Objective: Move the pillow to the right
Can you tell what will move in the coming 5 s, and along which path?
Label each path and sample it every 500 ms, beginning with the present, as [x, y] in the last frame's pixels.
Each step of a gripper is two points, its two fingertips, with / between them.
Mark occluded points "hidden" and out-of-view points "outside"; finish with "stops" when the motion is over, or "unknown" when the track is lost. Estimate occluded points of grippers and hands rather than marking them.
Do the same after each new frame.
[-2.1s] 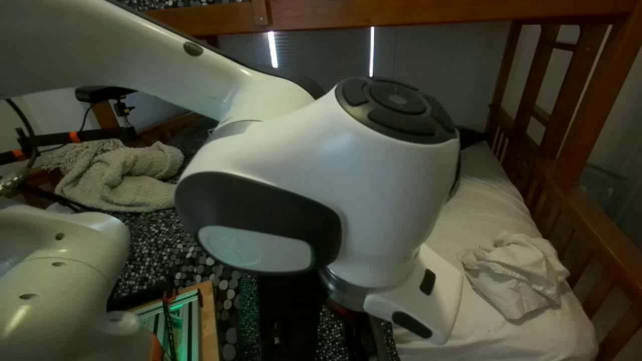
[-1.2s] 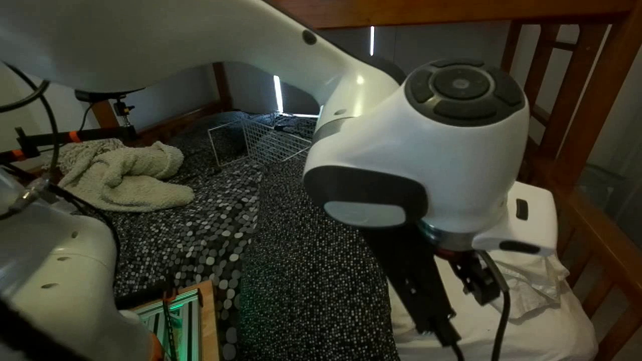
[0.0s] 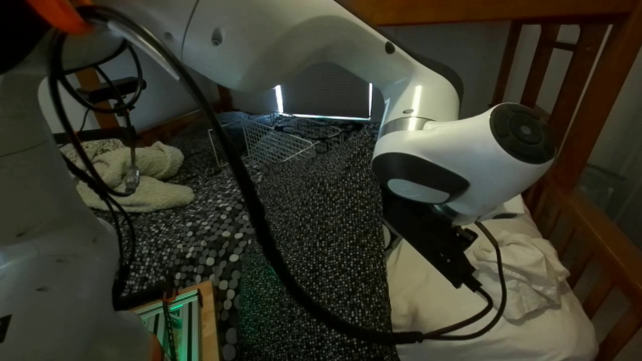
black pillow with small dots: [319, 257] [319, 257] [319, 257] [319, 257] [319, 257] [319, 257] [316, 256] [312, 255] [310, 254] [314, 250] [344, 239]
gripper: [439, 244]/[407, 215] [411, 245]/[378, 222] [387, 240]/[357, 224] [382, 234]/[353, 221] [380, 222]/[353, 221] [383, 214]/[358, 216] [370, 225]/[346, 224] [342, 234]/[329, 231] [333, 228]/[330, 228] [328, 209]/[328, 209] [352, 159]/[352, 159]

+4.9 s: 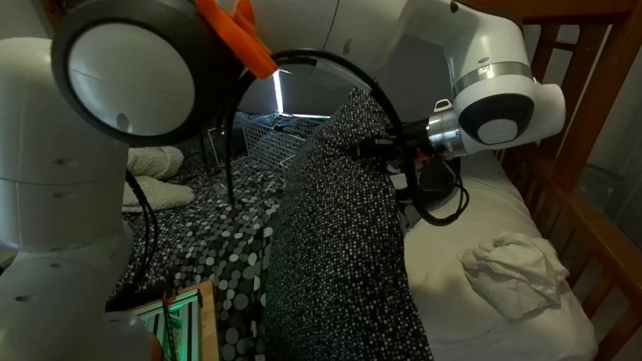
black pillow with small dots: [343, 239] [350, 241] [367, 218] [386, 194] [417, 174] [470, 172] [491, 181] [506, 185] [520, 189] [493, 197] [475, 215]
gripper: [352, 159]/[351, 159] [356, 157]/[356, 157] [400, 99]/[400, 99] [428, 93]/[428, 93] [426, 89]/[426, 89] [454, 70]/[454, 70] [470, 101]/[470, 101] [483, 85]/[483, 85] [496, 53]/[496, 53] [465, 98]/[465, 98] [432, 130]/[432, 130]

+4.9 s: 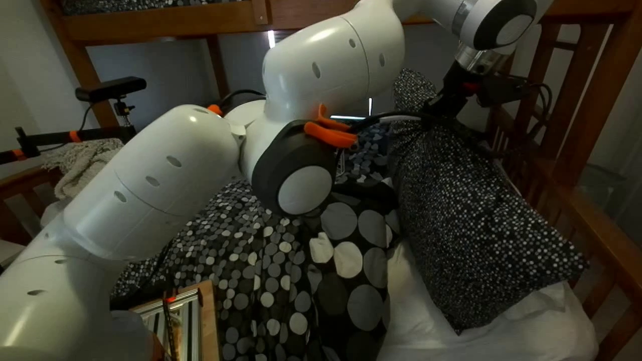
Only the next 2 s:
black pillow with small dots: [471, 216] [496, 211] [510, 222] [517, 231] [516, 234]
gripper: [428, 131]/[428, 131] [473, 125]/[472, 125] [519, 111]/[502, 125] [553, 98]/[522, 124] [559, 114]/[524, 135]

